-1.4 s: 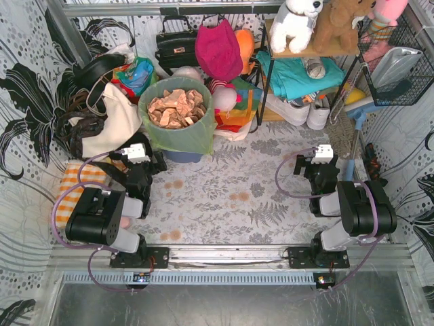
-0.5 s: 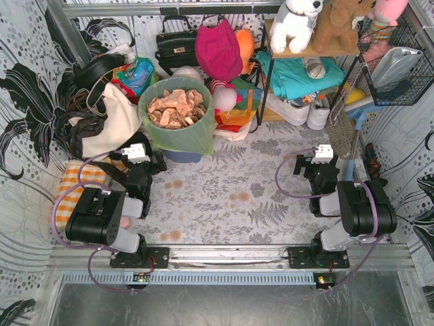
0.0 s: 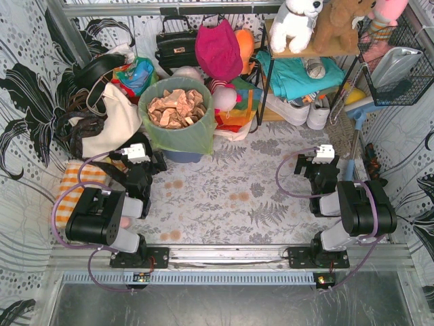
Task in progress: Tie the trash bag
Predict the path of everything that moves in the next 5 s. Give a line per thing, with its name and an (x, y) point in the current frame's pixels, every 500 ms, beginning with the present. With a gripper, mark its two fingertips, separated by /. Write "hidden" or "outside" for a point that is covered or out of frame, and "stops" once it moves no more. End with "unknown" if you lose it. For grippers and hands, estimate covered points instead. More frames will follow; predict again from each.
robot's left gripper: (137, 153)/(159, 151) (137, 153)/(159, 151) (137, 153)/(159, 151) (138, 147)/(161, 143) (134, 145)/(158, 140) (119, 148)/(144, 140) (111, 134)/(137, 123) (123, 122)/(149, 112) (125, 114)/(142, 105) (130, 113)/(142, 107) (132, 111)/(140, 106)
robot's right gripper: (300, 157)/(323, 157) (300, 157)/(323, 157) (301, 156)/(324, 157) (301, 154)/(324, 154) (298, 148)/(321, 147) (300, 146)/(324, 146) (296, 117)/(316, 121) (258, 104)/(275, 108) (221, 91)/(236, 93) (207, 91)/(216, 91) (208, 92)/(214, 92)

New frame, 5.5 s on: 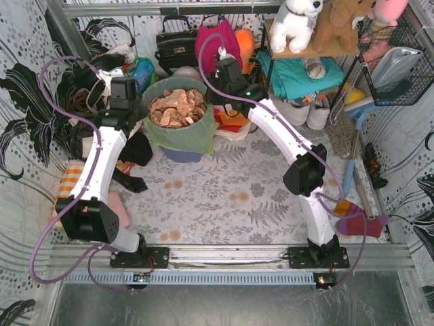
blue trash bin: (178, 120) (182, 120) (211, 134) (237, 159) (238, 172) stops
green trash bag with crumpled paper: (178, 115) (182, 115) (211, 131) (238, 158) (239, 170) stops
robot's left gripper: (137, 109)/(141, 108) (146, 109)/(146, 109) (173, 131)/(173, 131) (199, 160)/(199, 160) (201, 174)/(203, 174) (186, 169)/(202, 164) (171, 192)/(186, 184) (192, 196)/(200, 187) (201, 197)/(207, 191) (203, 206)/(203, 205) (192, 198)/(200, 193)
robot's right gripper: (207, 94)/(210, 94) (213, 96)/(213, 96) (244, 113)/(244, 113) (273, 143)/(273, 143) (273, 155)/(274, 155) (264, 138)/(281, 138) (282, 138)/(302, 140) (279, 145)/(297, 150) (278, 145)/(294, 150) (279, 151)/(295, 155) (281, 152)/(297, 156)

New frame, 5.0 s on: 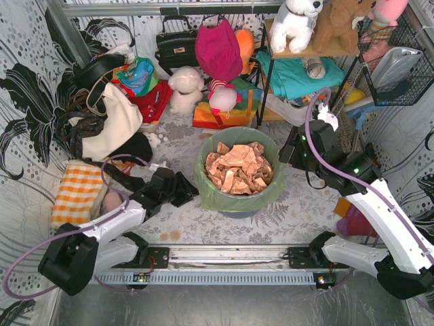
robot's left gripper: (192, 198)/(201, 193) (204, 199)/(212, 195) (199, 194)/(200, 194) (197, 191)/(197, 191) (198, 186)/(198, 186) (199, 185)/(199, 185) (198, 185)/(198, 185) (195, 187)/(195, 187) (187, 185)/(187, 185) (187, 186)/(195, 183) (192, 192)/(204, 188)
robot's right gripper: (281, 152)/(297, 156) (283, 153)/(299, 158) (286, 155)/(304, 160) (298, 153)/(315, 159) (283, 182)/(294, 187) (271, 197)/(277, 201) (265, 197)/(269, 200) (274, 196)/(274, 196) (286, 190)/(287, 190) (278, 189)/(283, 190) (272, 189)/(280, 192)

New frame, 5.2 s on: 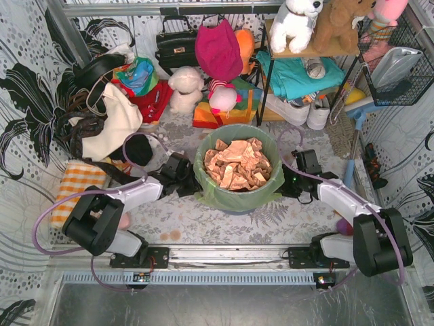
green trash bag with crumpled paper: (239, 168) (238, 168) (237, 165) (237, 163) (237, 162) (240, 163) (239, 163) (234, 162) (235, 160) (235, 158) (234, 151)
robot's left gripper: (194, 193)/(205, 190) (192, 191)/(196, 190) (189, 176)/(189, 176) (189, 166)/(189, 166) (194, 154)/(194, 154) (206, 150)/(206, 150) (224, 151)/(224, 151) (242, 147)/(242, 147) (241, 123)/(241, 123) (224, 112)/(224, 112) (212, 89)/(212, 89)
robot's right gripper: (271, 190)/(278, 192) (280, 191)/(280, 191) (285, 178)/(285, 178) (285, 156)/(285, 156) (283, 148)/(283, 148) (273, 145)/(273, 145) (246, 154)/(246, 154) (236, 148)/(236, 148) (240, 134)/(240, 134) (256, 117)/(256, 117) (258, 87)/(258, 87)

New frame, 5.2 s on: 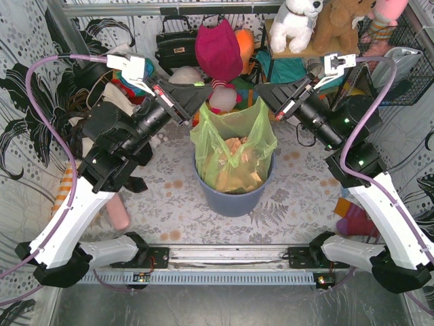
blue trash bin: (235, 172) (235, 172) (235, 172) (233, 172) (232, 173) (234, 173) (235, 174) (234, 174) (224, 170) (223, 168) (224, 165)
green trash bag with crumpled paper: (234, 149) (232, 147) (231, 147) (230, 149) (233, 149) (234, 148) (235, 148) (233, 146) (224, 142) stops
robot's left gripper: (211, 87)/(211, 87) (184, 87)/(184, 87) (148, 112)/(148, 112) (159, 102)/(159, 102) (204, 100)/(207, 104) (211, 105)/(217, 113) (198, 94)/(198, 94) (206, 71)/(206, 71) (204, 82)/(204, 82) (190, 73)/(190, 73) (199, 71)/(199, 71)
robot's right gripper: (257, 85)/(257, 85) (281, 86)/(281, 86) (300, 111)/(300, 111) (292, 95)/(292, 95) (258, 98)/(260, 95) (249, 107)/(252, 104) (247, 88)/(247, 88) (244, 73)/(244, 73) (240, 93)/(240, 93) (242, 75)/(242, 75) (241, 70)/(241, 70)

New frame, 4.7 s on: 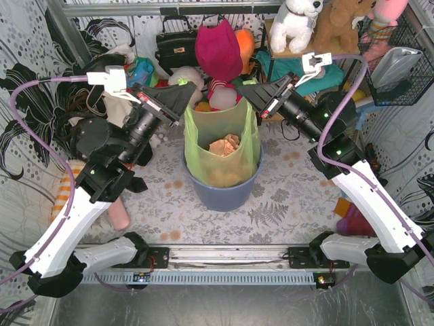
blue trash bin: (223, 167) (225, 164) (228, 166) (234, 166) stops
green trash bag with crumpled paper: (222, 141) (223, 139) (227, 141) (232, 140) (230, 140) (228, 139) (230, 140) stops
robot's left gripper: (194, 84)/(194, 84) (192, 68)/(192, 68) (203, 67)/(203, 67) (196, 75)/(196, 75) (196, 60)/(196, 60) (188, 70)/(190, 71) (172, 76)/(187, 78) (174, 91)/(189, 97) (220, 79)/(228, 89) (258, 91)/(269, 98) (264, 86)/(279, 91)
robot's right gripper: (241, 85)/(241, 85) (243, 69)/(243, 69) (242, 72)/(242, 72) (244, 85)/(244, 85) (250, 66)/(250, 66) (246, 81)/(246, 81) (256, 82)/(262, 80) (268, 85)/(279, 83) (268, 87)/(276, 86) (290, 89)/(296, 88) (314, 92)/(317, 93)

